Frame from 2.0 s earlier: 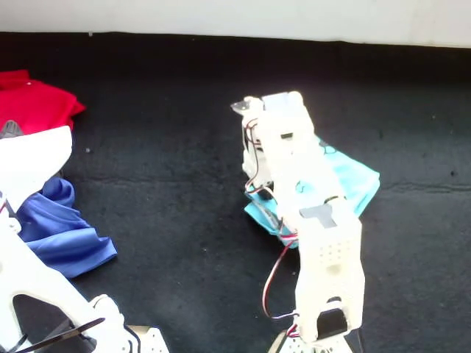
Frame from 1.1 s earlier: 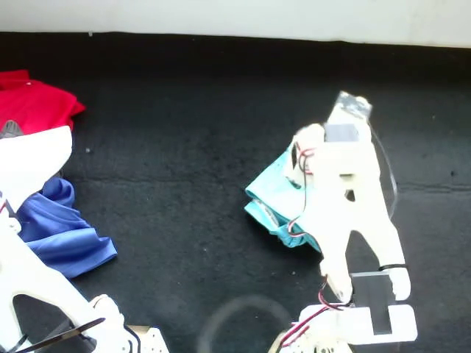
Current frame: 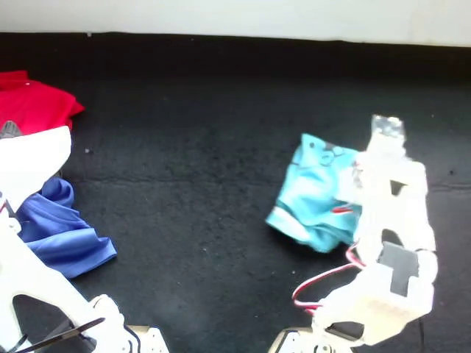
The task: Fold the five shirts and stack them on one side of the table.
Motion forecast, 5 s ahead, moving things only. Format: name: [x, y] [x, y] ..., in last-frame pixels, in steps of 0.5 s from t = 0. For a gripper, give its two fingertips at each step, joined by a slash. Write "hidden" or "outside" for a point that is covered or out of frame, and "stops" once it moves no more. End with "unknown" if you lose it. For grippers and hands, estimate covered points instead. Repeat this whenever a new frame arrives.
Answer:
turquoise printed shirt: [329, 194] [408, 206] [429, 204] stops
left gripper: [6, 239]/[1, 235] [6, 239]/[1, 235] [6, 239]/[1, 235] [16, 236]/[5, 231] [27, 234]/[8, 227] [34, 230]/[10, 223] [26, 221]/[8, 215] [19, 211]/[5, 207] [26, 210]/[10, 204] [43, 214]/[23, 206] [35, 206]/[29, 204]
right gripper: [361, 202]/[366, 204] [431, 204]/[436, 207] [455, 202]/[462, 204] [432, 205]/[442, 206] [409, 208]/[422, 208] [390, 212]/[405, 212] [387, 222]/[401, 222] [384, 233]/[396, 232] [383, 239]/[393, 238] stops

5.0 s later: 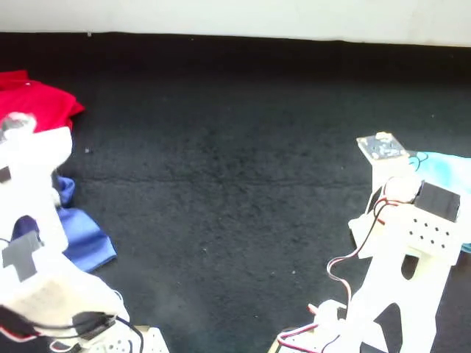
blue printed shirt: [50, 229] [6, 134] [63, 77] [171, 105] [178, 135] [158, 167] [150, 180] [148, 181] stops
white shirt: [29, 159] [9, 96] hidden hidden hidden [10, 106] stops
left gripper: [35, 206]/[29, 204] outside [16, 18]/[7, 18] [112, 28]/[103, 26] [93, 92]/[83, 90] [46, 171]/[33, 168] [47, 204]/[29, 199] [81, 206]/[56, 199] [106, 207]/[75, 199] [99, 206]/[88, 203] [82, 185]/[77, 184]
right gripper: [383, 239]/[393, 238] [383, 239]/[393, 238] [383, 239]/[393, 238] [378, 248]/[388, 247] [377, 250]/[387, 249] [377, 250]/[387, 249] [372, 253]/[383, 252] [365, 258]/[375, 256] [361, 261]/[371, 259] [361, 261]/[371, 259] [361, 234]/[371, 232]

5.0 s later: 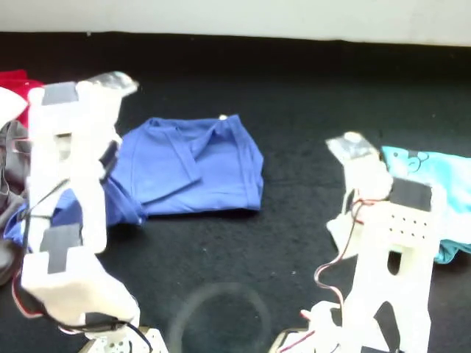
blue printed shirt: [146, 180] [147, 180] [149, 180] [150, 186] [150, 193] [151, 201] [156, 205] [158, 207] [158, 207] [158, 207] [158, 194]
left gripper: [82, 185]/[77, 184] [41, 201]/[35, 200] [41, 219]/[35, 218] [43, 223]/[37, 221] [43, 223]/[37, 221] [43, 223]/[37, 221] [43, 223]/[37, 221] [43, 223]/[37, 221] [43, 223]/[37, 221] [43, 223]/[37, 221] [21, 204]/[15, 203]
right gripper: [361, 234]/[371, 232] [307, 175]/[322, 169] [261, 151]/[278, 142] [254, 160]/[269, 152] [257, 175]/[267, 169] [261, 190]/[266, 187] [256, 184]/[272, 176] [243, 197]/[263, 185] [249, 207]/[265, 197] [260, 212]/[266, 209] [279, 171]/[286, 168]

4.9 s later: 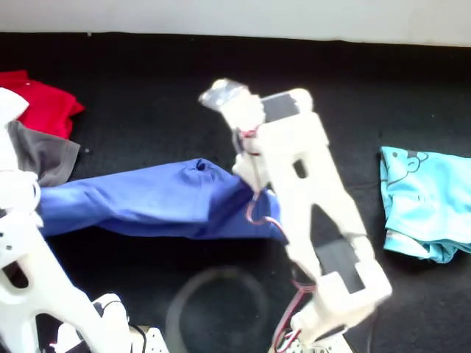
blue printed shirt: [159, 202] [156, 160] [224, 118] [205, 197] [191, 191] [206, 172] [207, 156] [208, 139] [204, 169] [201, 192] [200, 197]
left gripper: [21, 204]/[15, 203] outside outside outside outside [50, 48]/[42, 48] [69, 30]/[62, 30] [88, 12]/[82, 12] [94, 77]/[88, 76] [89, 171]/[84, 169] [94, 227]/[84, 224]
right gripper: [266, 188]/[272, 185] [331, 104]/[340, 100] [428, 85]/[443, 78] [452, 178]/[462, 176] [414, 151]/[424, 147] [364, 130]/[371, 127] [351, 99]/[357, 96] [337, 69]/[343, 66] [335, 115]/[341, 113] [330, 183]/[336, 180] [327, 204]/[339, 199]

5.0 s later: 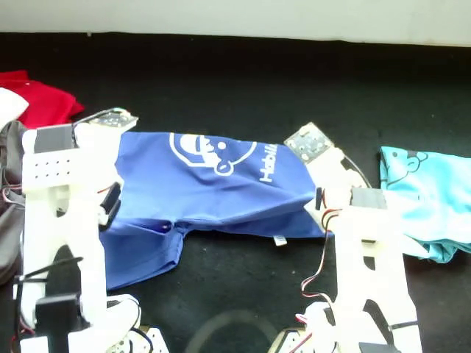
blue printed shirt: [200, 197] [200, 197] [200, 197] [200, 197] [200, 197] [200, 197] [204, 192] [207, 187] stops
left gripper: [94, 227]/[84, 224] [80, 199]/[56, 193] [63, 193]/[40, 190] outside outside outside outside outside outside outside outside
right gripper: [327, 204]/[339, 199] [350, 184]/[371, 176] [322, 176]/[341, 169] [222, 193]/[235, 179] [118, 266]/[125, 246] [118, 285]/[123, 272] [111, 244]/[115, 235] [116, 207]/[121, 200] [140, 178]/[148, 168] [195, 164]/[210, 154] [292, 165]/[311, 160]

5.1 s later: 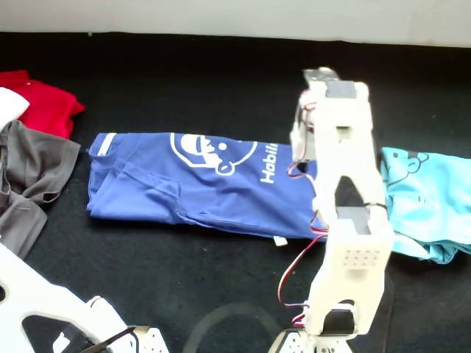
blue printed shirt: [209, 185] [209, 185] [211, 185] [212, 186] [247, 188] [230, 183] [200, 182] [192, 181] [190, 179] stops
right gripper: [313, 165]/[333, 162] [319, 186]/[338, 184] [326, 198]/[338, 197] [330, 199]/[336, 199] [369, 191]/[375, 191] [299, 146]/[305, 144] [201, 154]/[207, 151] [187, 161]/[196, 156] [195, 167]/[206, 161] [203, 174]/[217, 165] [201, 166]/[216, 157]

